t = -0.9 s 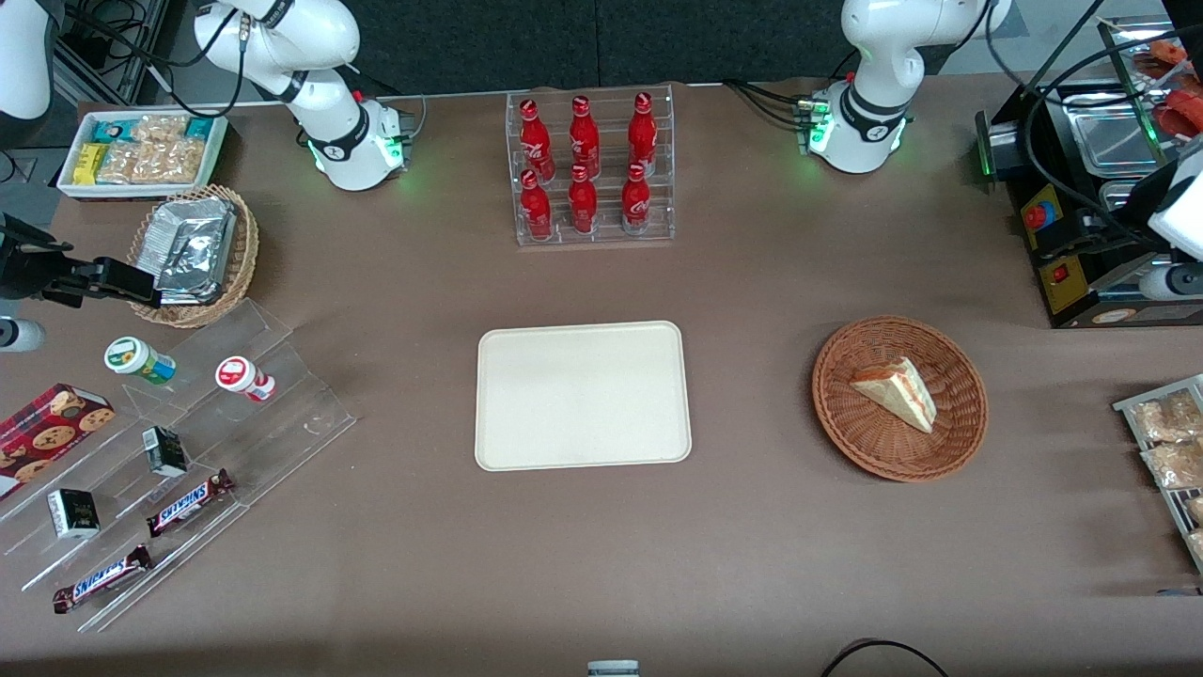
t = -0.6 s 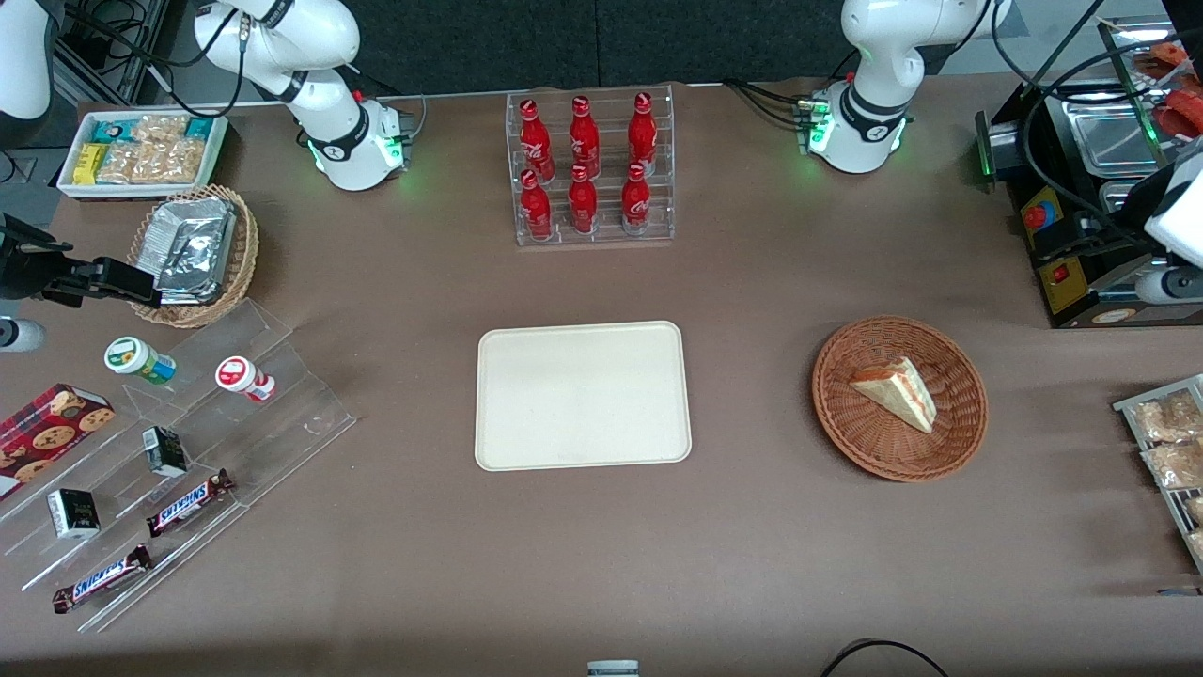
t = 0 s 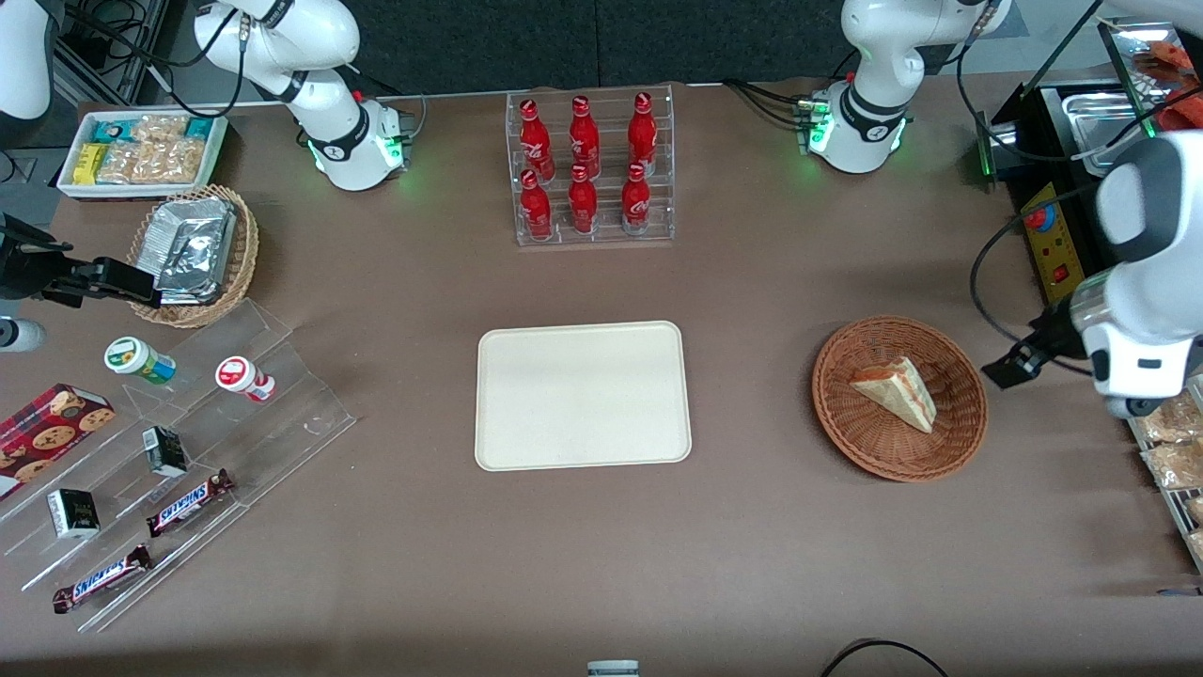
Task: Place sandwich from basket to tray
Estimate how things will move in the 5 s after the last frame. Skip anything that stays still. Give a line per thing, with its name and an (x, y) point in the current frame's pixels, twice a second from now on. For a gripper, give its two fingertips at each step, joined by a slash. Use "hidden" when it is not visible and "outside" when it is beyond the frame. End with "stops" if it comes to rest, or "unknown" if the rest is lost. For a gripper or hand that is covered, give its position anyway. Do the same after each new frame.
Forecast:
triangular sandwich: (899, 391) (899, 391) (899, 391) (899, 391) (900, 395) (899, 387) (860, 370) (768, 374) (676, 377) (616, 381) (612, 383)
gripper: (991, 371)/(1035, 328) (921, 402)/(950, 358) (898, 397)/(924, 357) (890, 395)/(917, 356) (882, 390)/(903, 361) (898, 376)/(907, 365) (840, 338)/(848, 332) (699, 321)/(708, 318) (619, 351)/(627, 349) (608, 354)/(617, 353) (605, 358)/(613, 357)

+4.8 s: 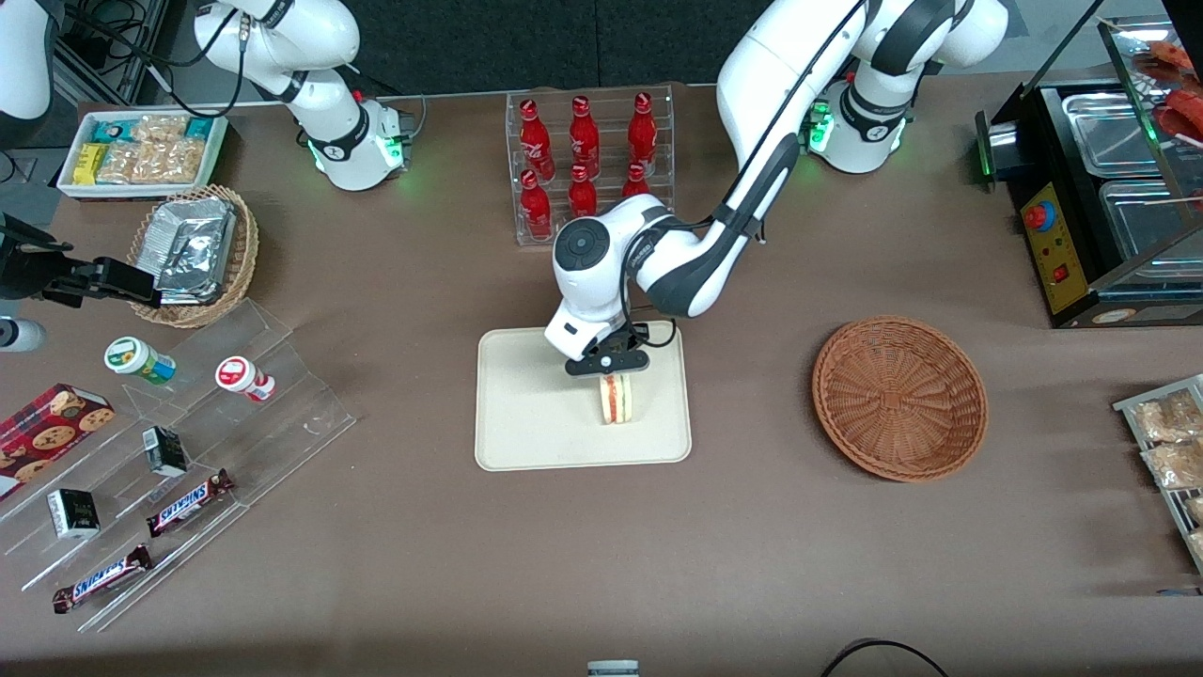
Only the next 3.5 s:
gripper: (611, 359)/(619, 358) (597, 357)/(615, 356) (585, 372)/(638, 365) (665, 345)/(727, 324) (859, 321)/(915, 278) (1021, 297)/(1088, 263) (1037, 241)/(1104, 221) (1020, 237)/(1087, 224)

